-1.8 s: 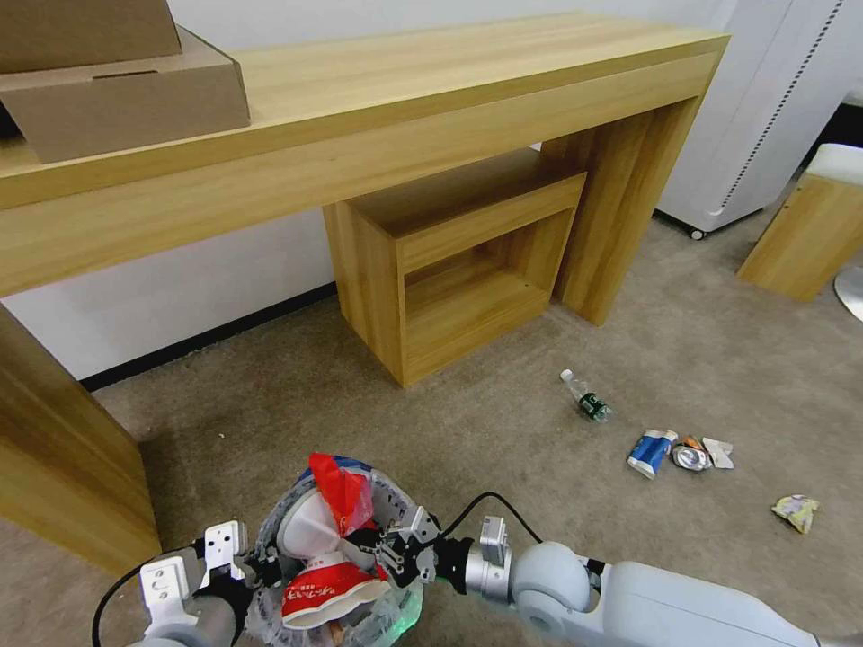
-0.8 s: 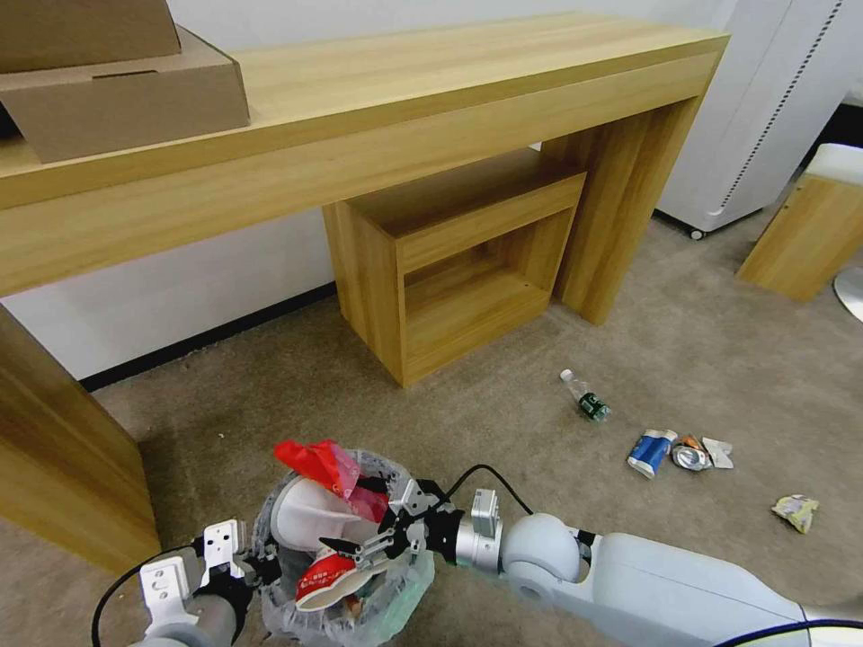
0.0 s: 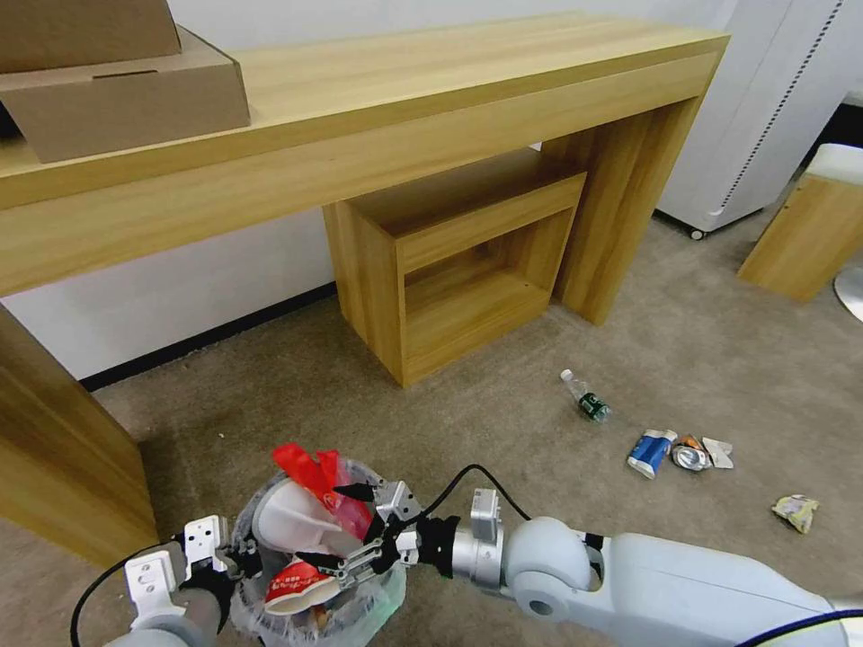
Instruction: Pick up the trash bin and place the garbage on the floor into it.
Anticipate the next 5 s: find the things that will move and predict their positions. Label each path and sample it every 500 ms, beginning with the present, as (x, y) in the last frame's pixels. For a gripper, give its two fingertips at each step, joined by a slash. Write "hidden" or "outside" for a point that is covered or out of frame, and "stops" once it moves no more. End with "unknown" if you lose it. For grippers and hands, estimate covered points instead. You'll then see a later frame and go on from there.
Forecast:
trash bin with plastic liner: (321, 557) (311, 539) (305, 522) (321, 519) (345, 540) (355, 545) (355, 545) (361, 548) (363, 549) stops
red plastic wrapper: (324, 484) (314, 466) (307, 450) (322, 446) (349, 468) (357, 474) (357, 476) (361, 479) (363, 481) (364, 483) (367, 488)
clear plastic bottle with green label: (587, 396) (587, 396) (587, 396) (587, 396) (587, 396) (586, 396) (556, 389) (499, 377) (473, 372) (474, 377) (476, 389)
crushed blue and white paper cup: (651, 453) (651, 453) (651, 453) (651, 453) (651, 453) (650, 452) (621, 439) (563, 416) (537, 407) (538, 413) (542, 427)
robot's left gripper: (272, 537)/(272, 537) (257, 536)/(257, 536) (242, 527)/(243, 527) (231, 493)/(231, 493) (239, 492)/(239, 492) (271, 509)/(271, 509) (284, 515)/(284, 515) (284, 518)/(284, 518) (291, 523)/(291, 523) stops
robot's right gripper: (355, 480)/(322, 537) (340, 490)/(304, 551) (379, 372)/(338, 422) (599, 288)/(539, 300) (708, 358)/(635, 365) (811, 401)/(716, 397) (845, 434)/(744, 421) (823, 446)/(725, 435) (846, 452)/(743, 437) (821, 444)/(722, 429) (791, 444)/(698, 432)

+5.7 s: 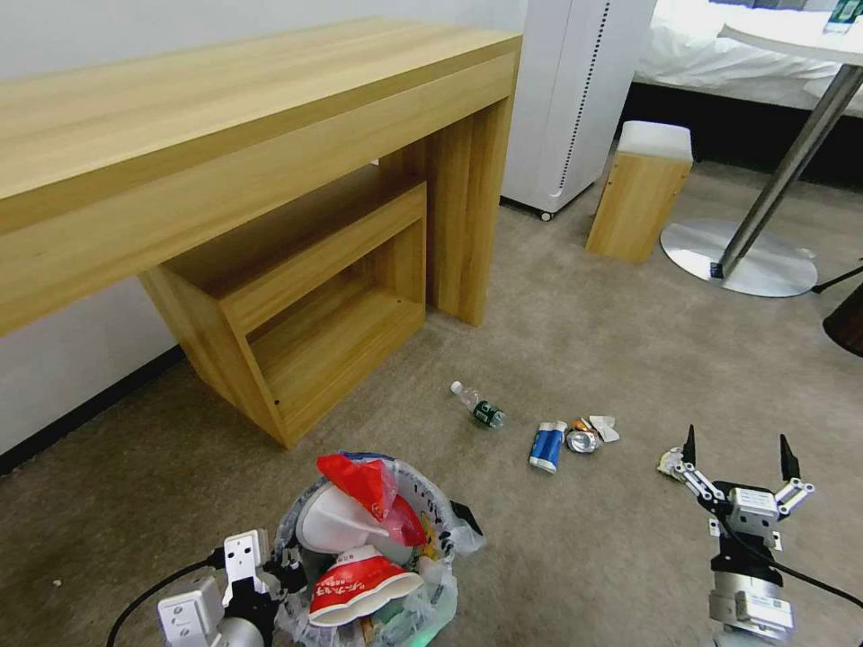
trash bin with plastic liner: (371, 558) (374, 560) (374, 560) (365, 553) (358, 544) (360, 547) (362, 551) (367, 556) stops
red plastic wrapper: (372, 495) (376, 498) (375, 498) (365, 489) (357, 477) (359, 482) (362, 487) (367, 493) (374, 498) stops
clear plastic bottle with green label: (479, 406) (479, 410) (479, 412) (481, 422) (483, 435) (485, 444) (486, 454) (488, 461) (489, 473) (491, 487) (493, 500)
crushed blue and white paper cup: (547, 446) (547, 452) (549, 455) (552, 466) (558, 482) (561, 493) (564, 505) (566, 513) (569, 528) (573, 544) (577, 560)
robot's left gripper: (299, 535)/(299, 535) (302, 538)/(302, 538) (303, 540)/(303, 540) (288, 528)/(288, 528) (284, 521)/(284, 521) (288, 530)/(289, 529) (289, 531)/(289, 531) (293, 535)/(293, 535) (301, 541)/(301, 540) (303, 544)/(303, 544) (297, 537)/(297, 537)
robot's right gripper: (787, 441)/(695, 429) (777, 438)/(686, 428) (760, 436)/(673, 429) (760, 434)/(674, 427) (751, 435)/(666, 430) (749, 434)/(663, 429) (741, 431)/(658, 426) (737, 432)/(654, 427) (735, 431)/(654, 426) (727, 428)/(647, 424) (725, 428)/(645, 425)

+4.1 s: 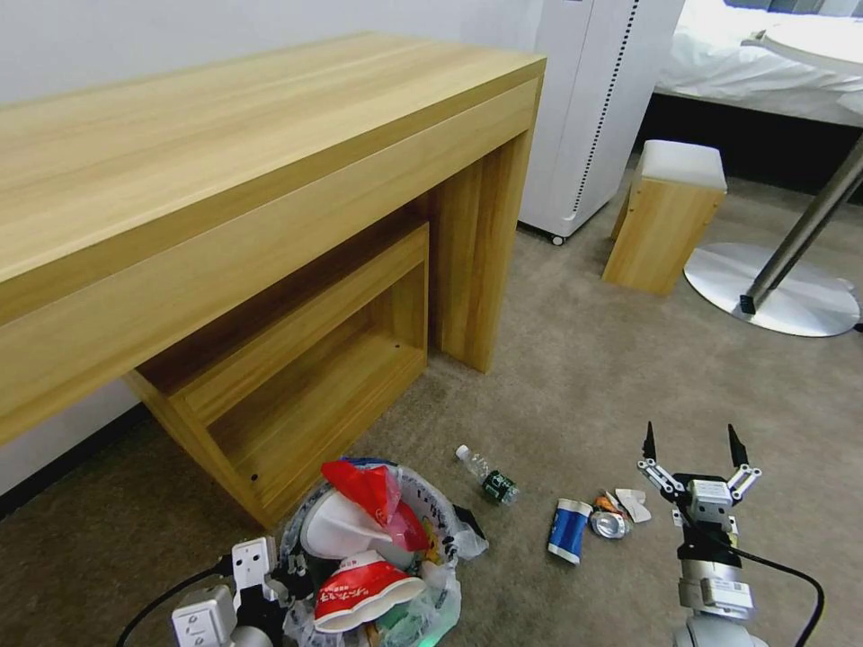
trash bin with plastic liner: (375, 561) (373, 560) (372, 560) (370, 558) (364, 554) (358, 549) (358, 551) (360, 558) (361, 565) stops
red plastic wrapper: (375, 499) (374, 498) (373, 498) (371, 496) (363, 491) (355, 485) (355, 487) (357, 494) (360, 501) stops
clear plastic bottle with green label: (489, 476) (491, 489) (493, 503) (495, 514) (495, 514) (495, 514) (494, 514) (493, 515) stops
crushed blue and white paper cup: (569, 531) (573, 547) (578, 563) (581, 576) stops
robot's left gripper: (302, 542)/(302, 541) (304, 544)/(304, 544) (296, 537)/(296, 537) (295, 542)/(296, 542) (291, 541)/(291, 541) (285, 532)/(286, 532) (286, 538)/(286, 538) (285, 545)/(286, 545) (289, 552)/(289, 552) stops
robot's right gripper: (734, 430)/(652, 426) (726, 428)/(647, 424) (724, 428)/(644, 425) (735, 411)/(656, 411) (685, 366)/(625, 376) (612, 406)/(566, 422) (573, 435)/(534, 454) (522, 461)/(489, 484) (517, 475)/(484, 498) (502, 483)/(470, 507) (502, 493)/(469, 517)

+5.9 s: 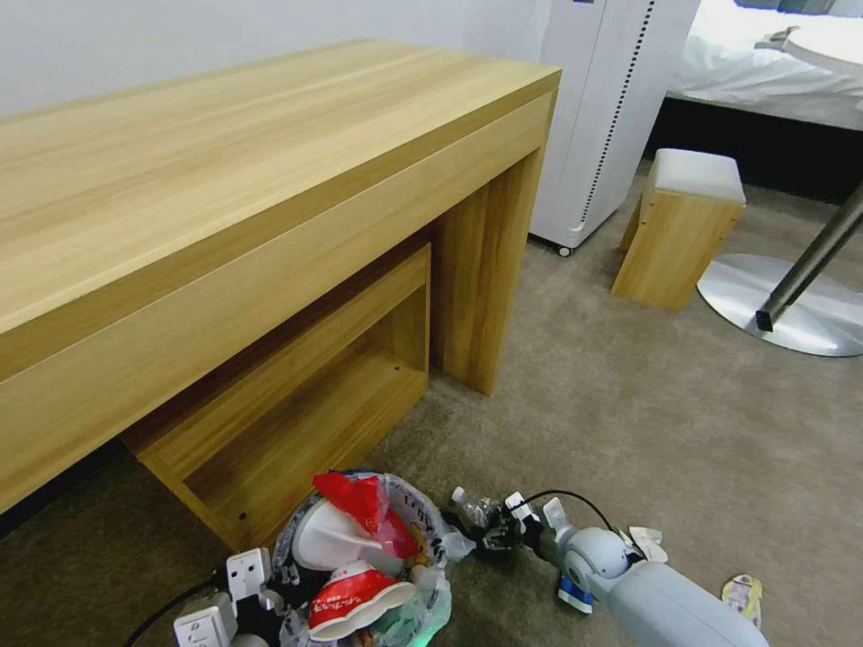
clear plastic bottle with green label: (489, 520) (488, 481) (489, 432) (442, 435) (367, 488) (341, 524) (354, 531) (368, 533) (374, 543) (388, 551) (398, 555)
robot's left gripper: (292, 555)/(293, 554) (292, 554)/(292, 554) (285, 547)/(285, 547) (288, 544)/(289, 544) (293, 544)/(293, 544) (292, 542)/(292, 541) (284, 537)/(284, 537) (291, 547)/(291, 547) (290, 550)/(290, 550) (297, 554)/(297, 554) (298, 552)/(299, 552)
robot's right gripper: (504, 506)/(473, 528) (490, 489)/(474, 499) (489, 438)/(484, 441) (442, 434)/(438, 442) (358, 486)/(354, 495) (337, 537)/(333, 546) (350, 505)/(331, 540) (361, 485)/(328, 543) (359, 508)/(326, 570) (361, 511)/(328, 578) (381, 457)/(347, 517)

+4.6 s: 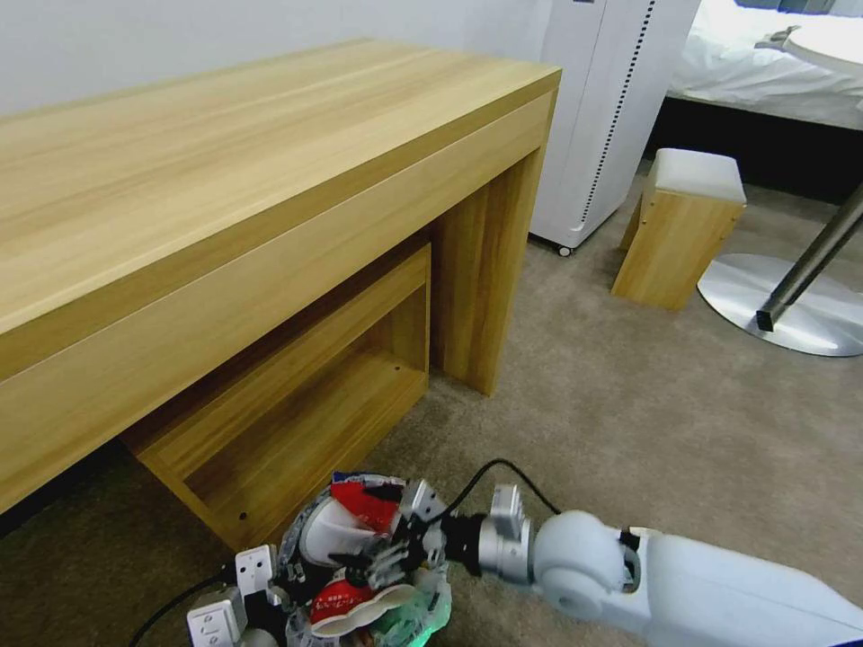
red plastic wrapper: (368, 507) (374, 504) (372, 500) (373, 498) (375, 500) (380, 510) stops
clear plastic bottle with green label: (391, 553) (399, 555) (398, 555) (396, 548) (395, 547) (401, 558) (403, 559) (404, 563) (406, 567) (407, 569) (400, 565)
crushed blue and white paper cup: hidden (581, 576) (581, 576) (581, 576) (581, 576) (581, 576) (565, 566) (561, 565) (542, 566) (516, 567) (502, 567)
robot's right gripper: (366, 492)/(332, 557) (382, 458)/(348, 519) (389, 443)/(355, 503) (517, 287)/(469, 322) (658, 288)/(592, 311) (741, 312)/(663, 328) (726, 330)/(650, 348) (711, 336)/(638, 354) (691, 352)/(622, 370) (684, 353)/(615, 373) (678, 352)/(610, 372)

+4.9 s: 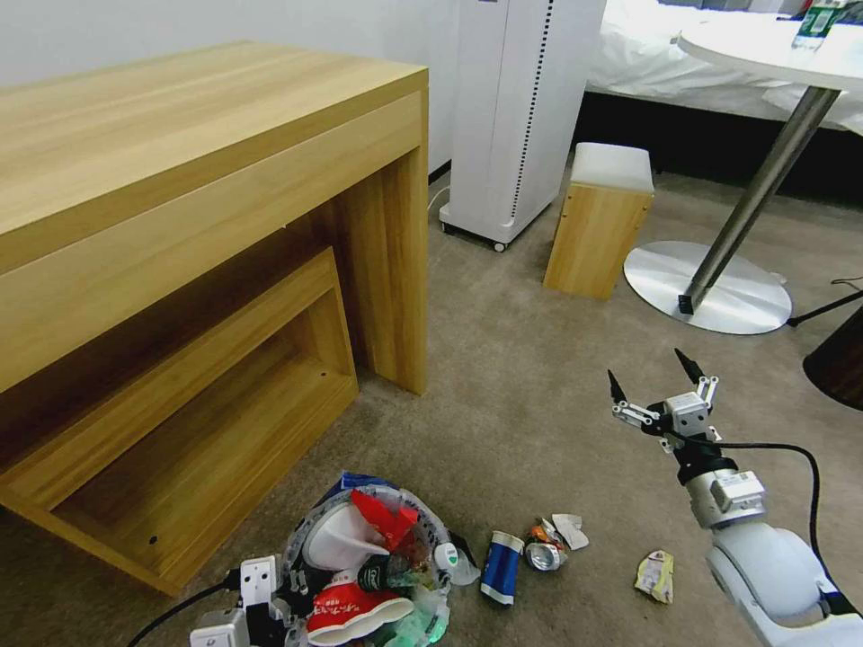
trash bin with plastic liner: (371, 578) (348, 569) (328, 566) (317, 567) (316, 566) (320, 570) (322, 574) (325, 578) (318, 563) (315, 549) (330, 563)
red plastic wrapper: (386, 518) (365, 500) (344, 496) (334, 499) (333, 496) (337, 500) (340, 505) (344, 510) (332, 496) (322, 481) (336, 495)
clear plastic bottle with green label: (405, 569) (383, 551) (365, 543) (355, 547) (353, 543) (357, 543) (361, 551) (364, 559) (356, 540) (351, 520) (364, 537)
crushed blue and white paper cup: (502, 567) (502, 567) (502, 567) (502, 567) (502, 567) (502, 567) (496, 567) (490, 566) (494, 555) (499, 510) (447, 446)
robot's left gripper: (300, 554)/(300, 554) (277, 537)/(277, 537) (250, 525)/(250, 525) (241, 548)/(241, 548) (240, 545)/(240, 545) (243, 549)/(244, 549) (242, 559)/(242, 558) (249, 559)/(249, 559) (246, 546)/(246, 546) (241, 536)/(241, 536) (253, 552)/(253, 552)
robot's right gripper: (680, 352)/(612, 372) (671, 363)/(604, 385) (640, 410)/(582, 433) (590, 495)/(541, 511) (554, 519)/(508, 532) (531, 540)/(486, 551) (507, 552)/(464, 563) (494, 551)/(467, 558) (496, 545)/(491, 546) (498, 504)/(498, 505) (454, 385)/(454, 386)

